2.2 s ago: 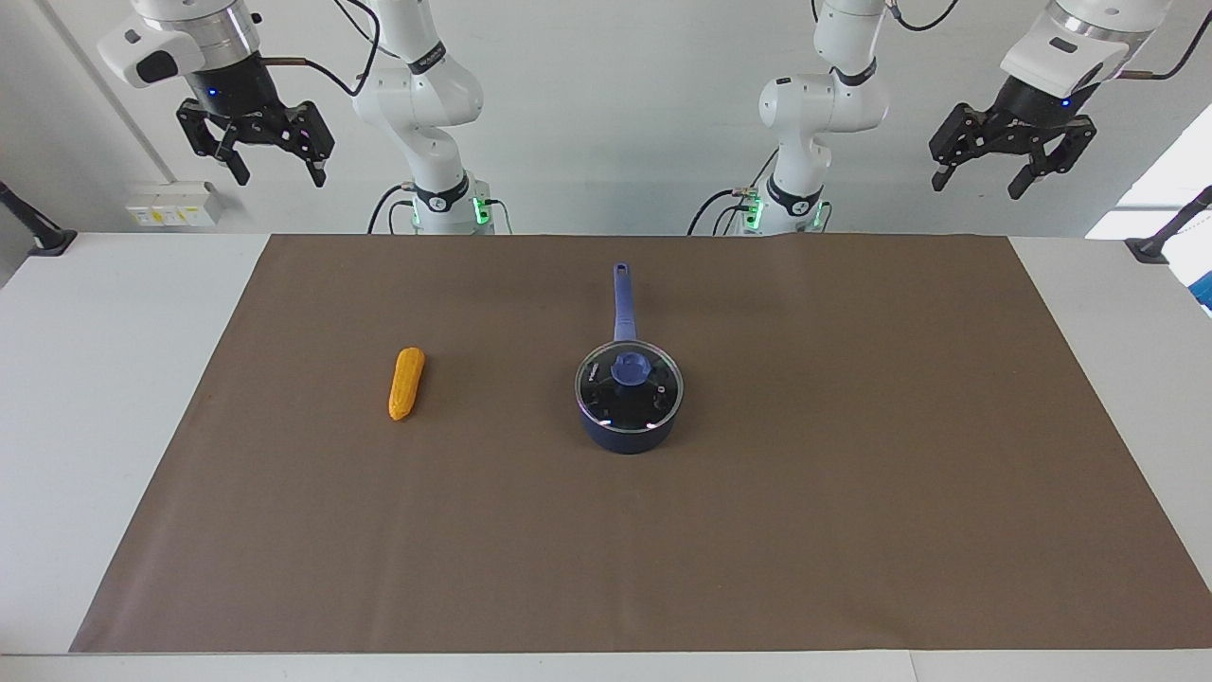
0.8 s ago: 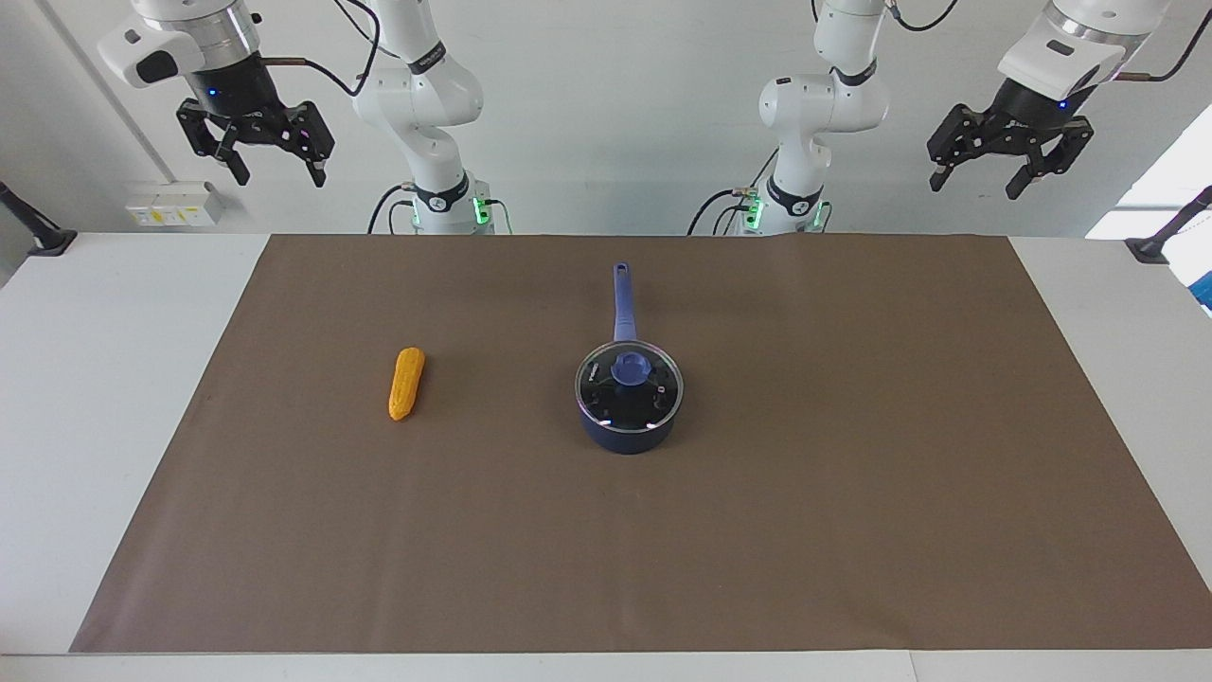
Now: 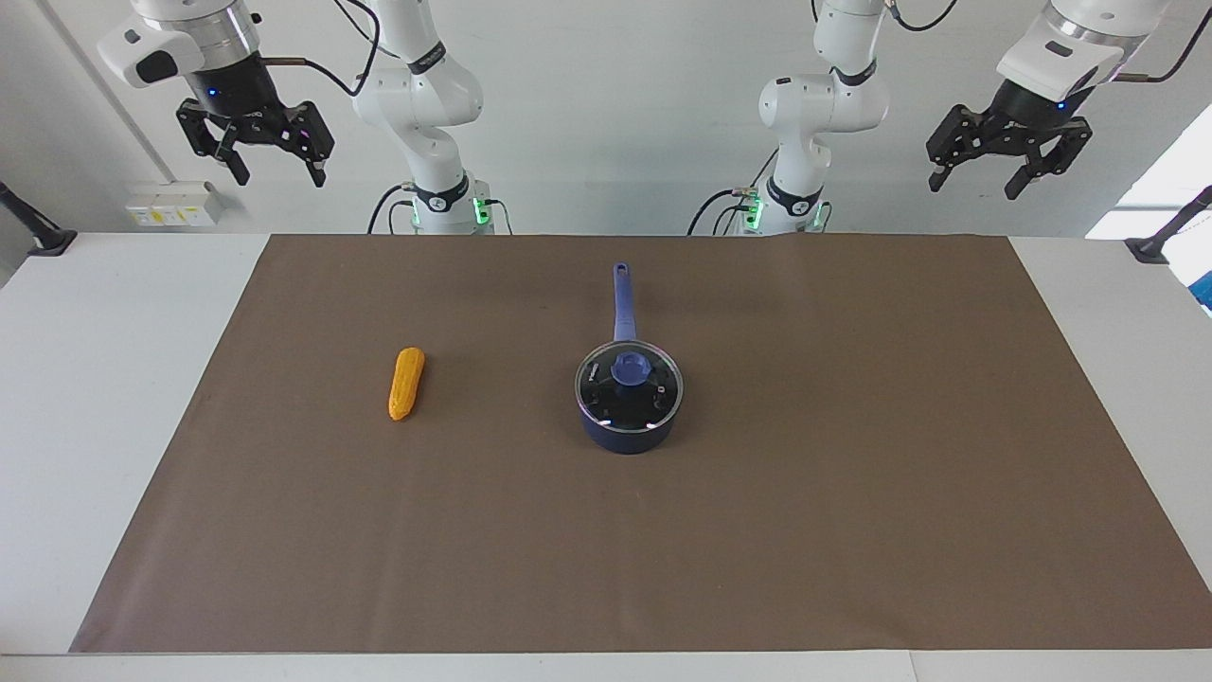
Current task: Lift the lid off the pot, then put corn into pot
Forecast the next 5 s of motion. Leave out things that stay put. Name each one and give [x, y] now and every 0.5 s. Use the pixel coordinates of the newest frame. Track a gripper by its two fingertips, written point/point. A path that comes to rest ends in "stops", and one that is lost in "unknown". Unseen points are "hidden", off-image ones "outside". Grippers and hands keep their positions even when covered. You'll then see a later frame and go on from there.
robot's left gripper: [939, 186]/[1010, 193] [937, 186]/[1008, 192] [934, 186]/[1005, 192] [888, 200]/[959, 211] [767, 242]/[833, 252] [683, 282]/[743, 290] [624, 334]/[680, 340] [607, 370]/[662, 377] [610, 377]/[656, 383] [614, 381]/[651, 386] [618, 384]/[656, 389]
robot's right gripper: [246, 180]/[318, 182] [246, 180]/[317, 182] [248, 180]/[319, 182] [248, 180]/[319, 182] [248, 180]/[319, 182] [247, 200]/[317, 203] [302, 310]/[367, 308] [349, 372]/[406, 368] [365, 381]/[419, 377] [375, 385]/[426, 381] [388, 386]/[416, 384]

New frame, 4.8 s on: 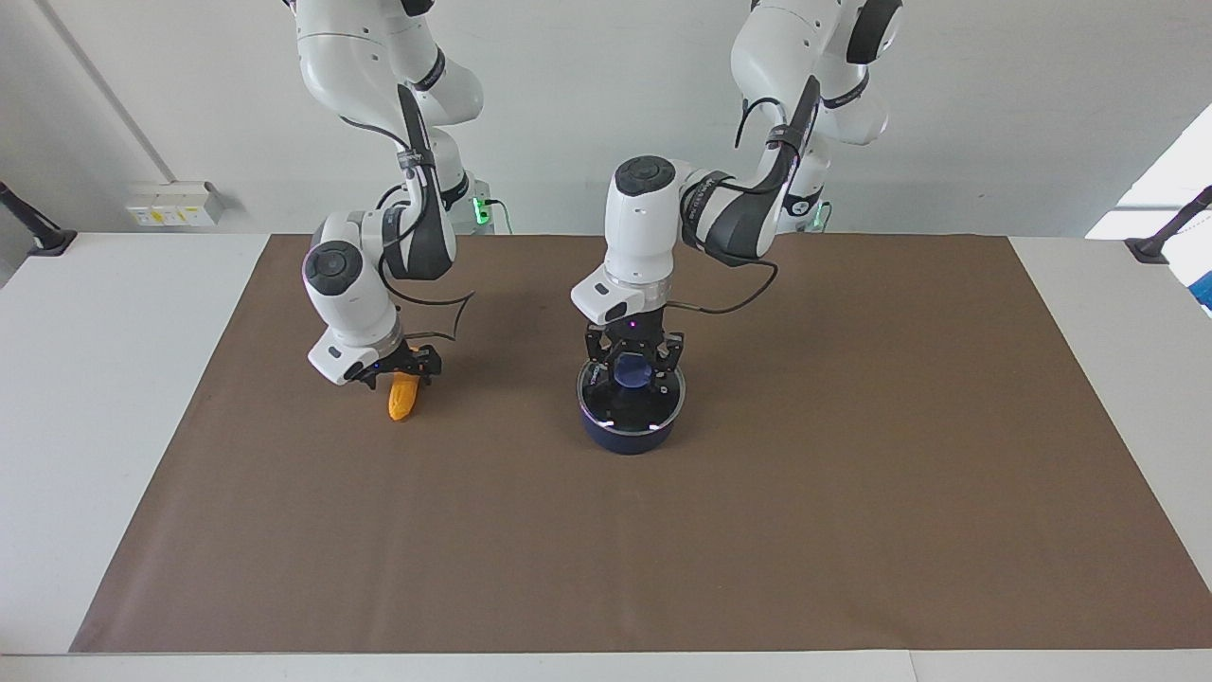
yellow corn cob: [405, 385] [398, 388] [390, 374] [461, 363] [531, 354] [589, 357] [632, 375] [631, 390] [629, 394] stops
glass lid with blue knob: [631, 386] [638, 386] [696, 380] [809, 410] [876, 419] [909, 420] [908, 414] [899, 411] stops
robot's left gripper: [617, 383]/[654, 388] [620, 376]/[659, 381] [680, 366]/[721, 367] [789, 400]/[830, 395] [898, 422]/[933, 414] [908, 416]/[940, 406] [900, 411]/[931, 405] [897, 410]/[927, 405] [892, 410]/[931, 403] [914, 396]/[966, 391] [949, 313]/[1013, 313]
robot's right gripper: [378, 385]/[424, 382] [386, 388]/[408, 387] [379, 369]/[402, 370] [458, 358]/[479, 365] [555, 350]/[572, 361] [622, 365]/[637, 376] [629, 387]/[643, 398] [623, 393]/[640, 401] [620, 393]/[639, 400] [610, 383]/[655, 397] [525, 376]/[577, 387]

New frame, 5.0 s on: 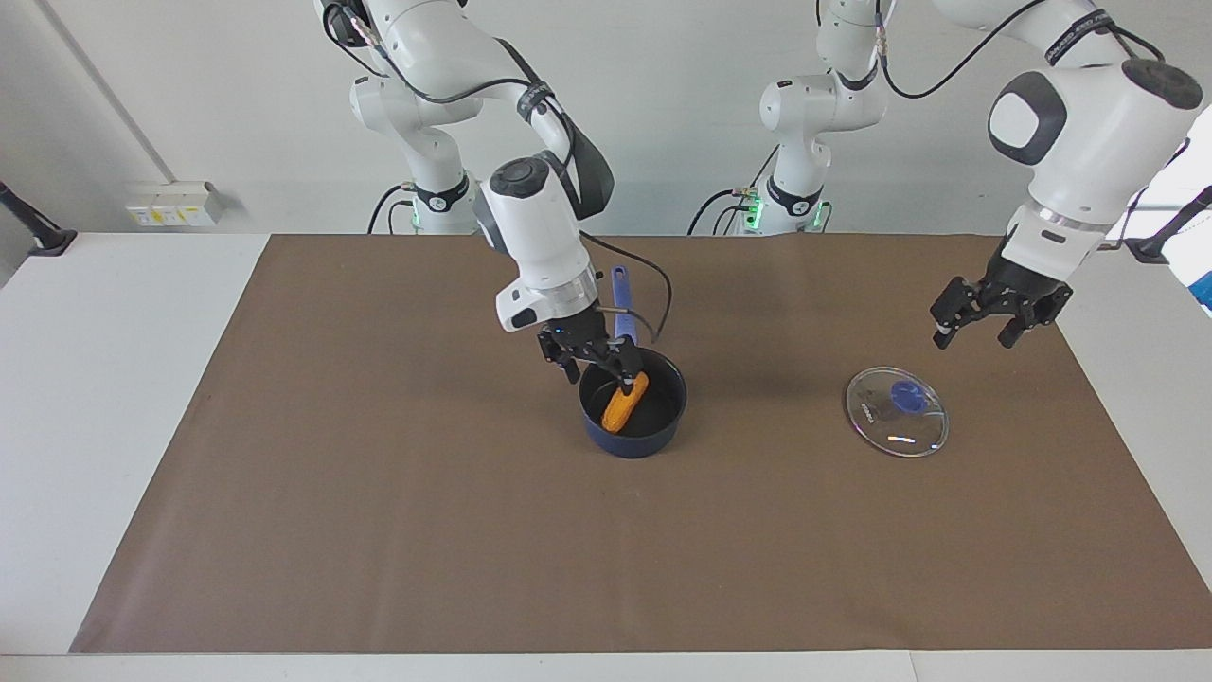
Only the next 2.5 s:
robot's left gripper: [948, 322]/[1011, 321] [944, 260]/[1014, 262] [936, 222]/[1007, 224] [927, 212]/[998, 215] [919, 188]/[991, 192] [936, 188]/[1007, 191]
robot's right gripper: [539, 378]/[590, 389] [431, 347]/[486, 358] [376, 271]/[434, 283] [265, 259]/[327, 263] [239, 254]/[305, 255] [238, 205]/[306, 206]

